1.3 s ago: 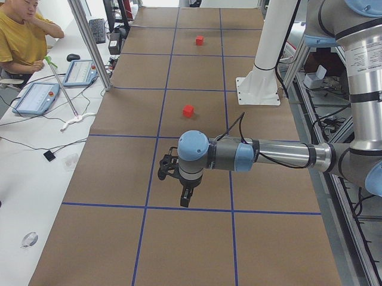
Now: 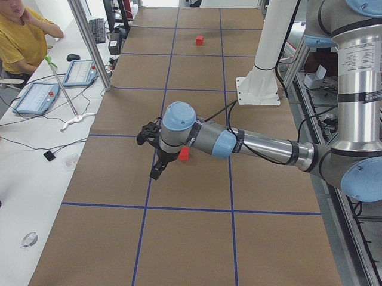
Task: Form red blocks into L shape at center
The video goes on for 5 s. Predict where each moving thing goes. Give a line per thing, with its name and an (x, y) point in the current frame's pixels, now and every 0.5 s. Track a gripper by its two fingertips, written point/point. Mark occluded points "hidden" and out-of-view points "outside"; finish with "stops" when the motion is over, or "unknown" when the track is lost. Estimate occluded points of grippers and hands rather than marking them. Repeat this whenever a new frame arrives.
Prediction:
red cube: (199, 41) (199, 41) (199, 41) (199, 41) (199, 41) (199, 41) (198, 43) (196, 45) (187, 52) (190, 63) (193, 75)
robot's left gripper: (155, 176)/(167, 159) (143, 170)/(158, 154) (142, 168)/(157, 153) (141, 167)/(157, 152) (141, 167)/(157, 152) (141, 166)/(157, 151) (142, 166)/(157, 151) (142, 167)/(157, 151) (142, 168)/(157, 153) (143, 170)/(157, 154) (143, 173)/(158, 157)
robot's right gripper: (187, 2)/outside (183, 5)/outside (186, 21)/(186, 16) (195, 37)/(196, 31) (198, 40)/(199, 34) (198, 42)/(199, 36) (199, 43)/(199, 39) (197, 47)/(196, 44) (187, 55)/(186, 52) (190, 69)/(190, 65) (197, 84)/(197, 79)

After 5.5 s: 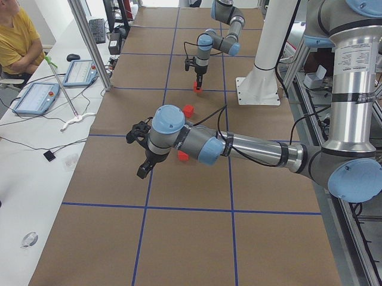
robot's left gripper: (144, 175)/(158, 159) (144, 175)/(158, 159) (144, 175)/(158, 159) (144, 175)/(158, 159) (144, 175)/(158, 159) (144, 176)/(158, 159) (143, 174)/(157, 158) (145, 155)/(159, 141) (159, 124)/(169, 111) (176, 110)/(184, 99) (187, 108)/(194, 98)
robot's right gripper: (198, 90)/(198, 85) (196, 90)/(196, 85) (196, 91)/(196, 86) (196, 90)/(197, 85) (196, 90)/(197, 85) (196, 91)/(197, 83) (190, 81)/(191, 72) (179, 53)/(180, 46) (174, 27)/(173, 20) (182, 10)/(179, 4) (186, 6)/(183, 0)

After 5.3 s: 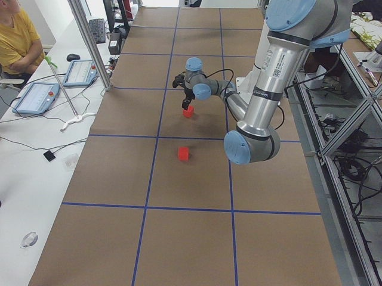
red cube: (188, 111) (188, 111) (188, 111) (188, 111) (188, 111) (189, 111) (189, 111) (189, 111) (188, 102) (186, 90) (184, 78)
robot's left gripper: (186, 110)/(193, 100) (184, 113)/(191, 104) (183, 115)/(190, 106) (185, 115)/(191, 106) (186, 115)/(192, 106) (187, 115)/(192, 107) (187, 116)/(192, 108) (187, 116)/(192, 108) (185, 106)/(188, 100) (182, 89)/(184, 83) (185, 83)/(186, 77)

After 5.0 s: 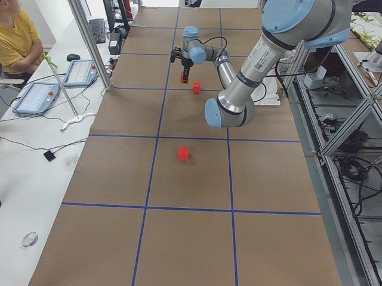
red cube: (184, 78) (185, 79) (186, 81) (186, 82) (186, 83) (187, 84) (188, 85) stops
robot's left gripper: (185, 83)/(186, 77) (187, 85)/(187, 80) (187, 85)/(187, 80) (187, 86)/(187, 81) (187, 87)/(187, 82) (188, 88)/(189, 83) (190, 89)/(190, 84) stops

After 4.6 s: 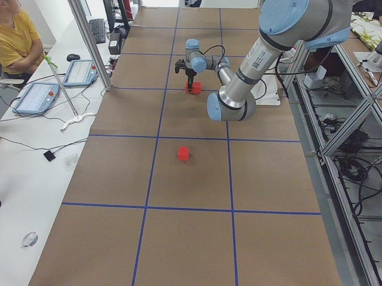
robot's left gripper: (190, 91)/(190, 86) (190, 91)/(190, 86) (189, 91)/(190, 86) (189, 92)/(190, 86) (188, 92)/(190, 83) (184, 83)/(187, 74) (178, 98)/(185, 90) (172, 122)/(180, 113) (172, 137)/(175, 124) (174, 149)/(177, 136) (176, 156)/(180, 143)

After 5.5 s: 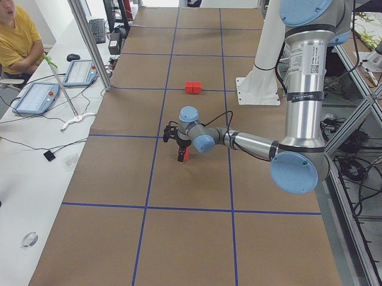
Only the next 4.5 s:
red cube: (183, 154) (183, 154) (182, 140) (180, 118) (180, 104) (182, 98) (185, 92) (187, 91) stops
robot's left gripper: (180, 161)/(183, 148) (181, 160)/(183, 151) (180, 152)/(183, 144) (173, 121)/(179, 115) (179, 106)/(186, 102) (183, 100)/(191, 98) (182, 93)/(190, 93) (184, 92)/(191, 92) stops

